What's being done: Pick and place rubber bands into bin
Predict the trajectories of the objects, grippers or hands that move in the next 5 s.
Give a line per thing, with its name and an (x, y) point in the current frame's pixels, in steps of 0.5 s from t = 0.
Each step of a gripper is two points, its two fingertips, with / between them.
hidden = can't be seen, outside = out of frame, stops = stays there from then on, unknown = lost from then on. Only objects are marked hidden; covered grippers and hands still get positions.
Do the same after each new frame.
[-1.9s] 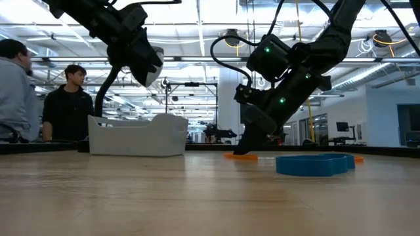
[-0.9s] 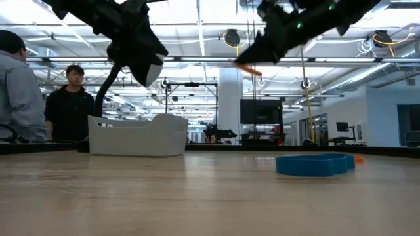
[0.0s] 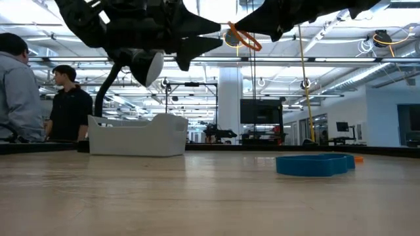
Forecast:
orange rubber band: (245, 37) (240, 41) (235, 46) (228, 49) (212, 47) (192, 52) (161, 90) (141, 122) (139, 134) stops
robot's left gripper: (221, 41)/(219, 27) (229, 37)/(226, 23) (229, 35)/(227, 25) (228, 34)/(228, 33) (227, 41)/(227, 41) (195, 28)/(195, 28) (155, 66)/(155, 66) (151, 116)/(151, 116) (150, 126)/(151, 126) stops
robot's right gripper: (239, 26)/(239, 26) (230, 33)/(230, 33) (226, 36)/(226, 36) (227, 39)/(227, 39) (236, 31)/(236, 33) (257, 45)/(255, 47) stops

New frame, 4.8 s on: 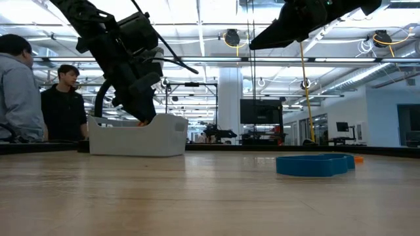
orange rubber band: (343, 159) (343, 159) (343, 159) (343, 159) (343, 159) (343, 159) (343, 159) (343, 159) (306, 116) (273, 59) (249, 44)
robot's left gripper: (153, 125)/(158, 124) (138, 133)/(142, 131) (144, 108)/(148, 104) (165, 72)/(168, 67) (163, 76)/(165, 71) (163, 76)/(165, 71) (163, 76)/(165, 71) (163, 76)/(165, 71) (163, 76)/(165, 71) (170, 65)/(173, 59) (201, 51)/(202, 45)
robot's right gripper: (256, 43)/(254, 45) (256, 45)/(254, 46) (265, 54)/(261, 55) (307, 92)/(304, 93) (332, 130)/(328, 130) (335, 146)/(330, 146) (331, 154)/(328, 153) (329, 155)/(329, 155) (299, 111)/(299, 111) (267, 35)/(267, 35) (245, 28)/(245, 28)

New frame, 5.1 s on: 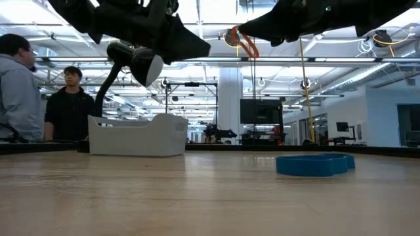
orange rubber band: (245, 43) (238, 46) (233, 49) (233, 49) (233, 46) (233, 47) (232, 49) (229, 53) (225, 60) (202, 66) (151, 71)
robot's left gripper: (208, 52)/(208, 46) (221, 58)/(222, 52) (222, 53)/(223, 46) (223, 46)/(225, 39) (223, 43)/(225, 36) (225, 44)/(228, 37) (237, 54)/(240, 48) (238, 56)/(238, 56) (237, 58)/(237, 58) (208, 47)/(208, 46) (157, 63)/(157, 63)
robot's right gripper: (242, 31)/(242, 31) (233, 42)/(233, 42) (230, 37)/(230, 37) (230, 35)/(230, 35) (230, 31)/(230, 31) (229, 30)/(229, 30) (230, 34)/(230, 34) (230, 35)/(230, 35) (233, 33)/(232, 36) (250, 43)/(249, 45) (252, 44)/(251, 46)

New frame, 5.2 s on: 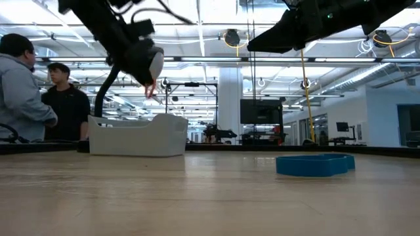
robot's left gripper: (153, 82)/(153, 82) (153, 121)/(153, 122) (158, 125)/(158, 125) (156, 124)/(160, 127) (159, 107)/(166, 108) (187, 59)/(188, 51) (188, 57)/(189, 48) (187, 58)/(189, 49) (185, 62)/(186, 54) stops
robot's right gripper: (252, 44)/(251, 46) (252, 44)/(251, 46) (253, 47)/(251, 49) (253, 47)/(251, 49) (258, 58)/(255, 58) (301, 71)/(286, 74) (317, 108)/(300, 107) (325, 149)/(307, 146) (328, 159)/(309, 156) (327, 158)/(308, 155) (320, 160)/(304, 155)

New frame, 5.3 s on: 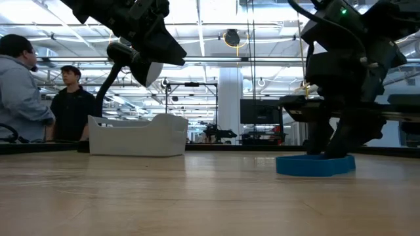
wide blue rubber band: (316, 165) (302, 114) (289, 63) (266, 43) (240, 66) (234, 75) (233, 75) (231, 80) (219, 94) (189, 50) (160, 76)
robot's left gripper: (184, 63)/(185, 55) (184, 62)/(185, 55) (187, 55)/(188, 47) (195, 48)/(197, 37) (222, 52)/(219, 37) (237, 54)/(232, 37) (235, 47)/(235, 47) (235, 48)/(235, 48) (235, 49)/(235, 49) (205, 23)/(205, 23) (173, 51)/(173, 51)
robot's right gripper: (329, 167)/(318, 163) (302, 148)/(302, 148) (273, 44)/(273, 44) (259, 22)/(259, 22) (240, 36)/(240, 36) (236, 45)/(236, 45) (236, 45)/(236, 45) (236, 45)/(235, 44) (238, 53)/(236, 47) (243, 55)/(243, 46) (244, 58)/(244, 49)

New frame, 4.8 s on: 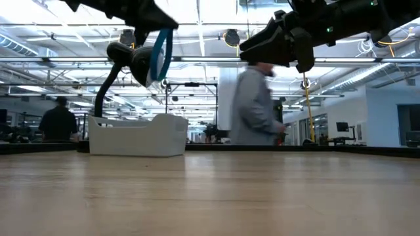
wide blue rubber band: (161, 53) (158, 110) (162, 130) hidden hidden hidden hidden hidden hidden hidden hidden
robot's left gripper: (179, 24)/(179, 23) (175, 84)/(175, 84) (173, 126)/(173, 126) (169, 132)/(170, 132) (147, 135)/(149, 135) (148, 121)/(150, 121) (147, 122)/(148, 121) (147, 121)/(149, 121) (148, 121)/(150, 121) (155, 117)/(157, 117) (160, 114)/(161, 114)
robot's right gripper: (244, 58)/(244, 48) (244, 58)/(244, 49) (244, 58)/(244, 49) (244, 58)/(244, 49) (244, 58)/(244, 49) (246, 63)/(245, 53) (247, 65)/(245, 55) (267, 78)/(261, 70) (341, 68)/(319, 72) outside/(418, 86) outside

